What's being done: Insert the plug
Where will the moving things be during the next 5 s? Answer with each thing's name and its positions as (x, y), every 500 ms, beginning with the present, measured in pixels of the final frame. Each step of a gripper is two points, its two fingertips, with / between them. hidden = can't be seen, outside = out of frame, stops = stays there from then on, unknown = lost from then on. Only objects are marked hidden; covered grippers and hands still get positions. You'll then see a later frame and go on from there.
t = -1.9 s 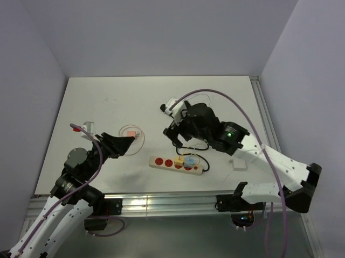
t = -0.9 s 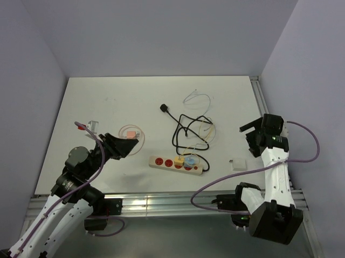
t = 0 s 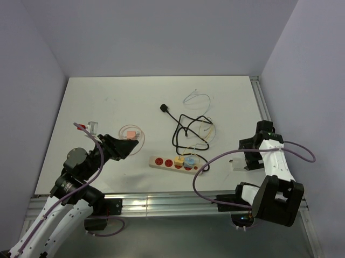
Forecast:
white charger block: (239, 164) (238, 155) (221, 129) (194, 118) (175, 125) (164, 133) (159, 145) (159, 158) (157, 158) (154, 158) (154, 158)
robot's left gripper: (130, 140)/(137, 140) (130, 141)/(137, 141) (128, 139)/(135, 139) (141, 130)/(149, 136) (159, 124)/(172, 133) (164, 119)/(169, 122) (160, 142)/(161, 147) (164, 156)/(163, 161) (161, 150)/(160, 163) (153, 147)/(154, 156) (157, 155)/(156, 159)
robot's right gripper: (241, 150)/(246, 168) (236, 158)/(239, 167) (225, 110)/(234, 118) (185, 111)/(194, 115) (163, 118)/(171, 125) (158, 117)/(170, 122) (166, 141)/(176, 130) (164, 158)/(163, 145) (157, 156)/(157, 151) (155, 154)/(156, 150) (155, 155)/(160, 141)

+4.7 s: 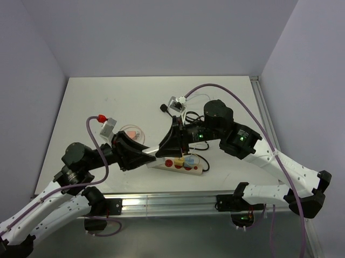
white charger block: (154, 157) (154, 158) (150, 161) (148, 162) (149, 162) (149, 163) (147, 164) (151, 155) hidden hidden hidden
robot's left gripper: (155, 152)/(155, 155) (156, 153)/(154, 156) (153, 157)/(150, 157) (151, 158)/(148, 158) (152, 159)/(149, 159) (152, 159)/(148, 159) (151, 160)/(147, 160) (127, 140)/(131, 136) (100, 144)/(111, 135) (86, 145)/(96, 135) (83, 147)/(93, 139)
robot's right gripper: (155, 154)/(156, 149) (157, 153)/(162, 136) (165, 180)/(161, 154) (154, 172)/(153, 146) (150, 176)/(148, 151) (149, 175)/(147, 152) (147, 174)/(146, 155) (150, 163)/(153, 147) (148, 155)/(154, 142) (153, 158)/(159, 146) (163, 166)/(167, 154)

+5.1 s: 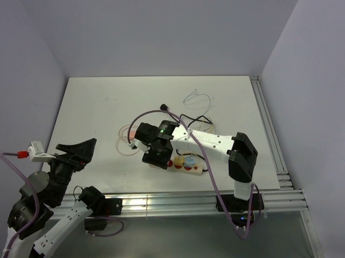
robot's left gripper: (85, 146)/(94, 138) (95, 145)/(105, 139) (95, 144)/(105, 138) (96, 144)/(105, 137) (96, 144)/(105, 137) (96, 144)/(105, 137) (96, 144)/(105, 137) (96, 144)/(105, 138) (95, 144)/(105, 138) (95, 144)/(105, 138) (101, 141)/(115, 131)
robot's right gripper: (164, 168)/(168, 156) (167, 164)/(172, 154) (167, 166)/(172, 156) (167, 164)/(172, 154) (166, 166)/(171, 155) (167, 165)/(171, 155) (168, 166)/(172, 155) (167, 166)/(171, 155) (167, 168)/(171, 157) (166, 168)/(170, 157) (160, 143)/(173, 128)

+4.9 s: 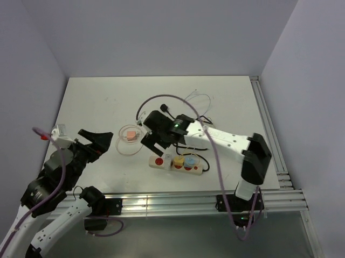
pink charger with cable: (132, 135) (132, 135) (132, 137) (133, 136) (135, 134) (150, 127) (163, 143) (192, 192) (194, 195) stops
robot's left gripper: (98, 142)/(111, 133) (117, 131)/(131, 121) (124, 140)/(130, 127) (129, 139)/(131, 133) (129, 133)/(134, 128) (146, 126)/(151, 127) (153, 133)/(157, 136) (153, 132)/(153, 132) (149, 133)/(150, 133) stops
robot's right gripper: (158, 150)/(169, 134) (185, 136)/(204, 130) (189, 141)/(207, 136) (191, 145)/(209, 139) (185, 146)/(203, 140) (169, 131)/(181, 128) (157, 118)/(163, 116) (160, 126)/(169, 124) (191, 165)/(202, 166) (190, 180)/(198, 184) (190, 195)/(202, 196)

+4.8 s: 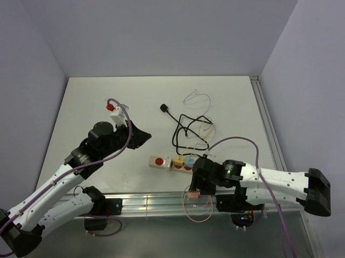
pink charger with cable: (194, 195) (194, 195) (192, 193) (182, 183) (141, 95) (164, 126) (169, 133) (170, 130) (175, 131) (182, 128) (178, 124)
robot's left gripper: (149, 135)/(150, 135) (148, 136)/(148, 136) (147, 138)/(147, 138) (137, 137)/(138, 137) (111, 135)/(113, 135) (135, 134)/(144, 135) (151, 136)/(160, 143) (164, 141)/(166, 143) (158, 132)/(158, 132) (152, 117)/(152, 117) (161, 118)/(174, 116)
robot's right gripper: (190, 190)/(200, 193) (185, 194)/(198, 194) (187, 193)/(195, 192) (173, 180)/(182, 176) (145, 105)/(155, 101) (174, 135)/(183, 132) (168, 138)/(176, 135) (167, 135)/(174, 133) (177, 145)/(184, 141) (184, 135)/(189, 129) (172, 129)/(178, 125)

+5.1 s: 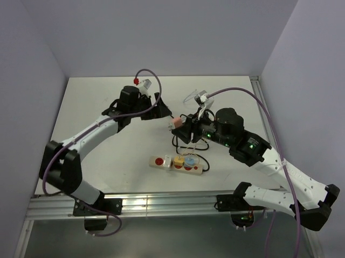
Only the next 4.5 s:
pink charger with cable: (176, 124) (171, 143) (168, 147) (170, 144) (167, 147) (162, 152) (159, 157) (156, 153) (150, 114) (154, 128)
robot's left gripper: (157, 115)/(171, 113) (154, 127)/(164, 129) (164, 141)/(168, 143) (168, 145)/(170, 146) (166, 144)/(168, 145) (160, 151)/(159, 154) (157, 156)/(156, 161) (156, 152)/(155, 164) (122, 137)/(135, 139) (107, 140)/(118, 139)
robot's right gripper: (173, 130)/(179, 125) (171, 150)/(176, 142) (168, 152)/(173, 144) (169, 151)/(175, 143) (173, 157)/(186, 141) (170, 166)/(174, 153) (162, 161)/(165, 150) (154, 157)/(156, 151) (148, 115)/(152, 110) (154, 142)/(157, 138)

